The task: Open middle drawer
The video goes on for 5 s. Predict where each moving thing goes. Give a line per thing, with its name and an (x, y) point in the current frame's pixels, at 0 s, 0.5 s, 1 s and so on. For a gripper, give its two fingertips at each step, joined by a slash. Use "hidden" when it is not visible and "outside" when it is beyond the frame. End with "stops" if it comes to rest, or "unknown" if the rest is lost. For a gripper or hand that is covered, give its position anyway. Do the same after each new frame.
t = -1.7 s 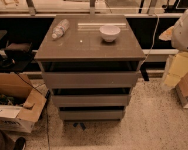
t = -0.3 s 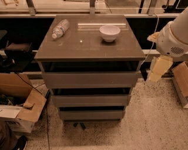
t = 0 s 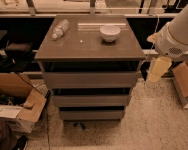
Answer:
robot gripper: (147, 39)/(149, 84) (144, 48)/(145, 89) (141, 53)/(141, 91) (138, 58)/(137, 95) (135, 67)/(135, 104) (131, 74)/(129, 109) (129, 76)/(128, 111) (130, 78)/(127, 113) (127, 83)/(122, 116) (124, 84)/(118, 114) (123, 85)/(117, 115)

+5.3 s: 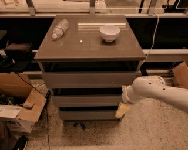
robot gripper: (122, 86)/(117, 117) (118, 88)/(115, 119) (115, 91)/(112, 120) (112, 91)/(109, 119) (113, 92)/(109, 119) (113, 92)/(109, 118) (114, 91)/(108, 115) (113, 91)/(107, 114) (112, 92)/(106, 111) (112, 93)/(106, 107) (112, 94)/(108, 102)

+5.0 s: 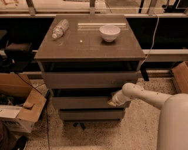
grey drawer: (91, 85) (91, 85) (91, 85) (91, 86) (91, 86) (91, 87) (91, 88) (91, 90) (91, 91) stops
robot gripper: (112, 94)/(108, 102) (112, 95)/(108, 102) (111, 95)/(108, 102) (111, 95)/(107, 105) (111, 94)/(105, 114) (112, 96)/(107, 119) (112, 99)/(108, 115) (112, 101)/(109, 110) (111, 103)/(109, 110) (111, 104)/(109, 112) (111, 104)/(108, 118)

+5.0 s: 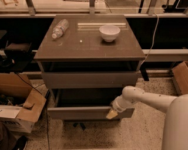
grey drawer: (91, 93) (91, 93) (91, 95) (91, 97) (91, 100) (91, 100) (91, 100) (91, 102) (91, 105) (91, 108) (91, 110)
robot gripper: (111, 104)/(108, 118) (112, 103)/(108, 126) (112, 106)/(109, 128) (111, 111)/(110, 123) (111, 117)/(110, 125) (110, 116)/(110, 127) (109, 116)/(110, 136) (110, 116)/(111, 142) (112, 121)/(112, 143) (112, 127)/(113, 143) (112, 129)/(114, 146)

